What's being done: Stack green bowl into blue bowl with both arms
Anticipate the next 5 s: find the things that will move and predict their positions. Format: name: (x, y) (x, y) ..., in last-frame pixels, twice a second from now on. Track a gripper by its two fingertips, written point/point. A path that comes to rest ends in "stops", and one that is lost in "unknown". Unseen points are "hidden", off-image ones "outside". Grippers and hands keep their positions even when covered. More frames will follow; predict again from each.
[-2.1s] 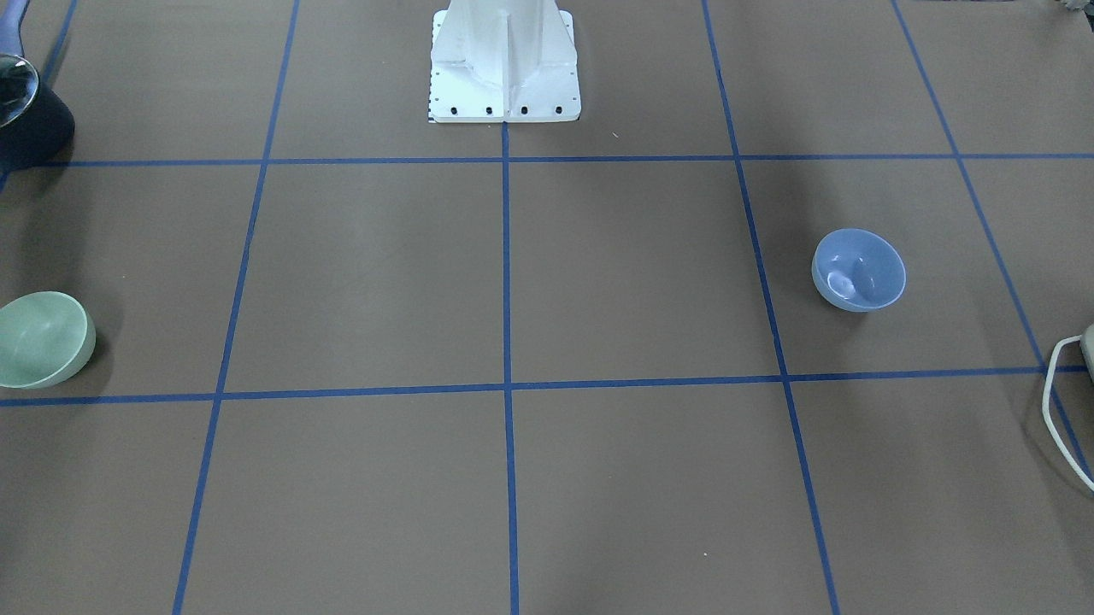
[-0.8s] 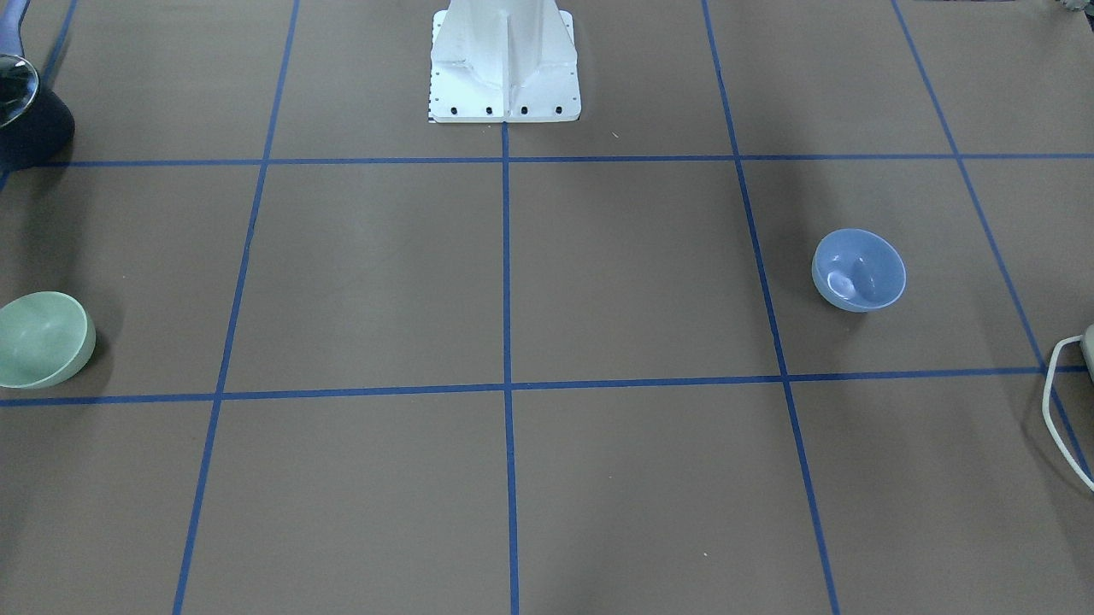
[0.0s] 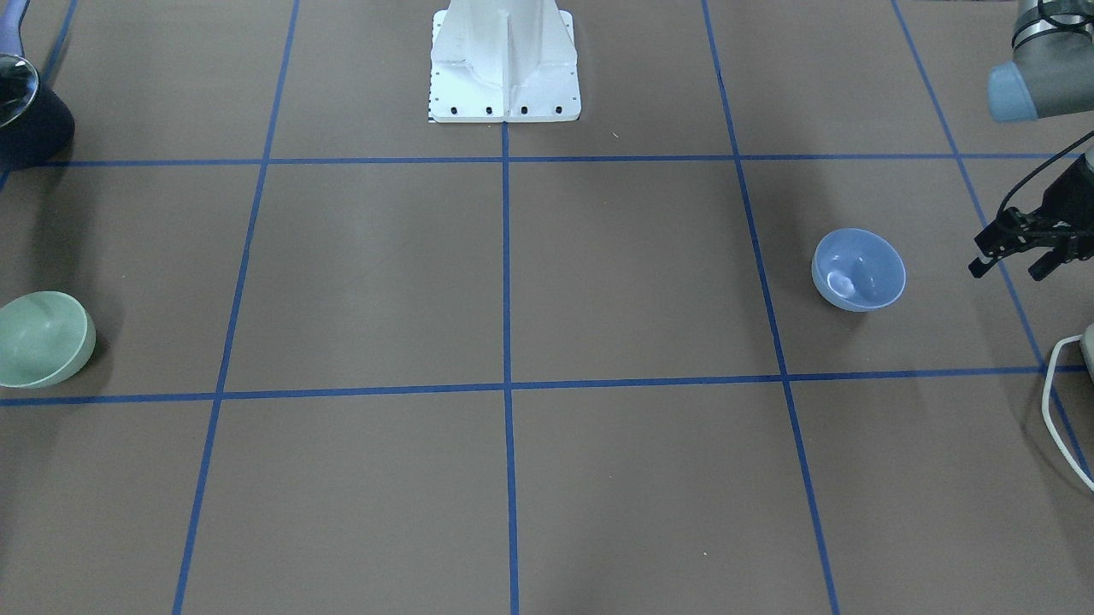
blue bowl: (858, 270) (858, 270) (858, 270) (858, 270) (858, 270) (855, 270) (844, 269) (841, 272) (838, 275) (811, 279) (743, 284)
green bowl: (41, 340) (41, 340) (41, 340) (41, 340) (41, 340) (41, 340) (42, 340) (45, 343) (49, 345) (63, 348) (93, 353)
robot's left gripper: (1031, 279)/(974, 275) (968, 286)/(913, 283) (909, 287)/(858, 285) (906, 288)/(854, 286) (904, 288)/(855, 286) (895, 290)/(855, 287) (882, 286)/(853, 283) (881, 285)/(856, 282) (872, 285)/(865, 284) (868, 284)/(866, 284) (847, 283)/(845, 283)
robot's right gripper: outside (1, 323)/outside (12, 325)/outside (24, 329)/outside (34, 343)/outside (34, 346)/outside (32, 348)/outside (30, 349)/outside (16, 355)/(11, 355) (15, 355)/(11, 355) (25, 364)/(21, 364)

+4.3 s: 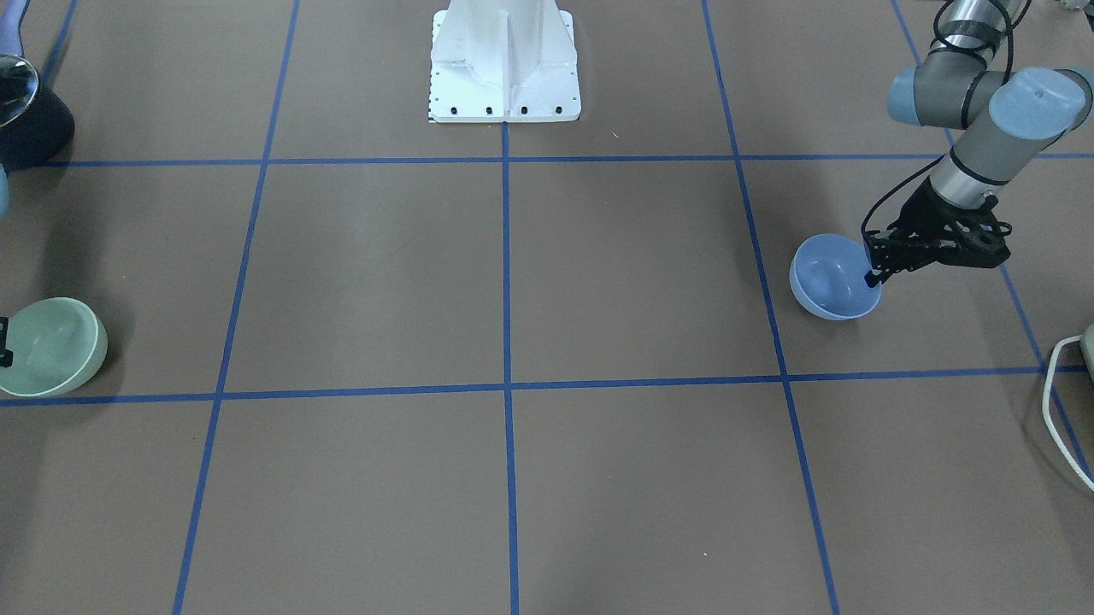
blue bowl: (836, 277) (768, 282) (701, 288) (638, 292) (591, 293) (545, 295) (506, 296) stops
green bowl: (51, 347) (81, 351) (111, 355) (152, 357) (228, 349) (305, 340) (379, 330) (445, 310) (499, 293) (505, 290) (511, 287)
robot's left gripper: (870, 285)/(868, 285) (859, 280)/(856, 280) (804, 294)/(801, 294) (660, 287)/(657, 287) (568, 282)/(565, 282) (554, 292)/(551, 292) (560, 287)/(542, 288) (720, 277)/(659, 270) (980, 275)/(911, 261) outside/(1074, 248) outside
robot's right gripper: (15, 354)/(11, 355) (21, 360)/(18, 360) (35, 368)/(31, 368) (117, 357)/(113, 357) (261, 341)/(257, 340) (313, 333)/(309, 333) (328, 332)/(325, 332) (396, 315)/(393, 315) (475, 281)/(471, 280) (486, 273)/(483, 273) (470, 287)/(466, 287)

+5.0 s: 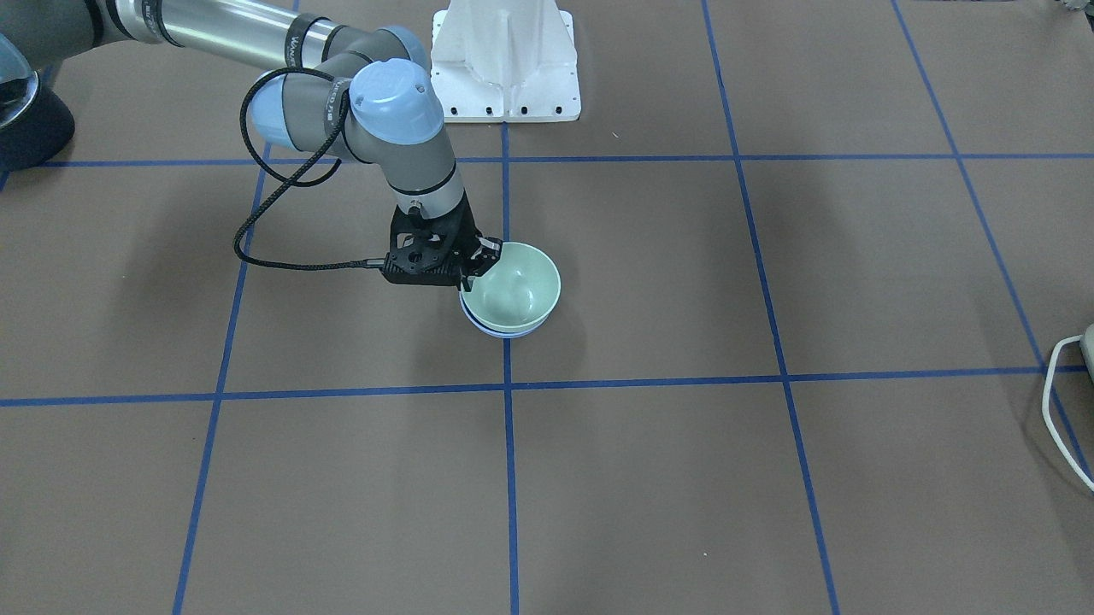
robot's right gripper: (469, 287)/(466, 287) (469, 287)/(466, 287) (465, 288)/(462, 287) (460, 288)/(457, 288) (464, 286)/(461, 286) (468, 287)/(463, 287) (487, 289)/(444, 290) (409, 339)/(343, 339) (130, 424)/(48, 432) outside outside

